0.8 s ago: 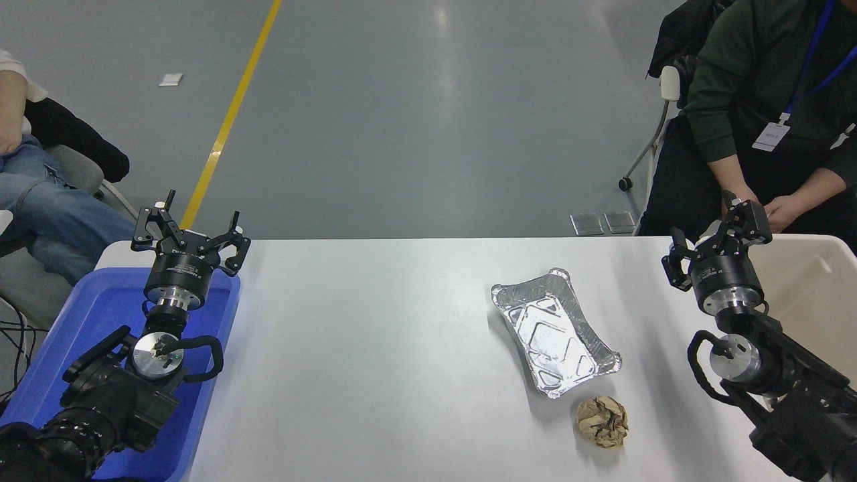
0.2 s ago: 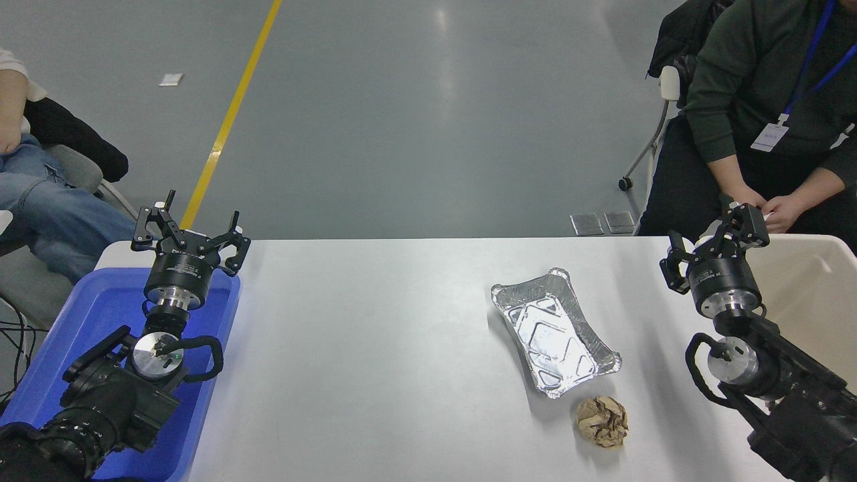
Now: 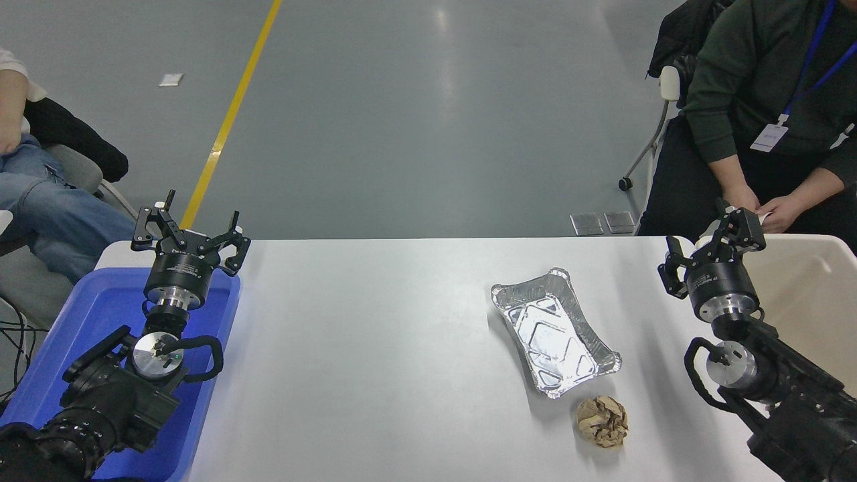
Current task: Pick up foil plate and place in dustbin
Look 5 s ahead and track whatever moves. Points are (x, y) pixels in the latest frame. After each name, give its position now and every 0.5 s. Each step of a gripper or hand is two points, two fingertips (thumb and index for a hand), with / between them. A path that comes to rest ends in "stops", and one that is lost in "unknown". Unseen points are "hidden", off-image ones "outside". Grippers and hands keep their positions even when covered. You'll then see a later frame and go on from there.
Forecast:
right hand: (758, 213)/(763, 228) (763, 216)/(766, 228) (769, 217)/(771, 229) (780, 209)/(783, 226) outside (777, 225)/(785, 233) outside (778, 221)/(781, 233) stops
robot's right gripper: (714, 201)/(669, 235) (711, 205)/(668, 240) (707, 182)/(672, 222) (699, 162)/(697, 208) (619, 197)/(661, 224) (563, 247)/(616, 253) (553, 300)/(605, 299) (549, 321)/(596, 317) (557, 332)/(582, 328) (573, 334)/(573, 334) (581, 317)/(581, 317)

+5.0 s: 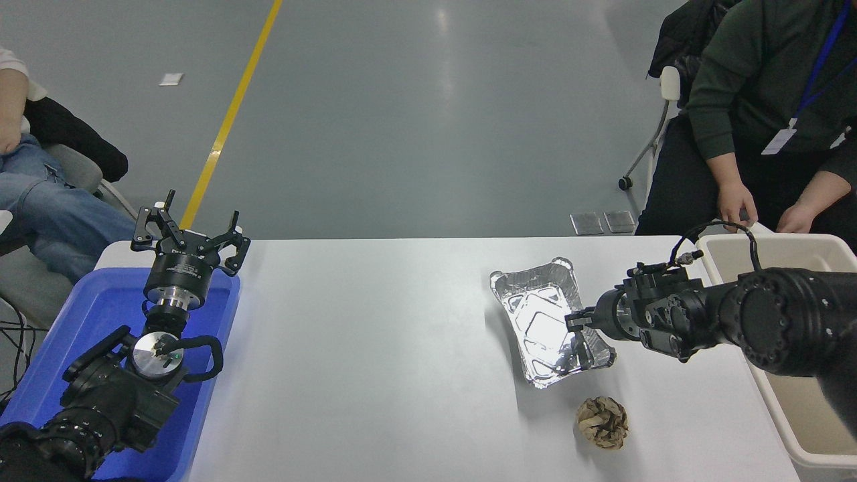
aluminium foil tray: (549, 323) (587, 242) (623, 171) (665, 141) (782, 114) (840, 187) (843, 276) (828, 325) hidden hidden hidden
white paper cup: (761, 234) (760, 234) (759, 234) (759, 234) (760, 232) (760, 233) (759, 233) (760, 233) (763, 233) (754, 230) (766, 201)
left hand: (755, 220)/(739, 229) (756, 219)/(741, 229) (756, 218)/(744, 229) (756, 217)/(745, 231) (759, 218)/(744, 230) (759, 220)/(744, 232) (758, 221)/(742, 232) (756, 222)/(740, 232) (754, 219)/(744, 232) (752, 217)/(731, 231) (775, 178)/(756, 196)
robot's right gripper: (580, 318)/(580, 318) (626, 234)/(626, 234) (659, 177)/(659, 177) (695, 154)/(695, 154) (832, 137)/(832, 137) outside outside outside outside outside outside

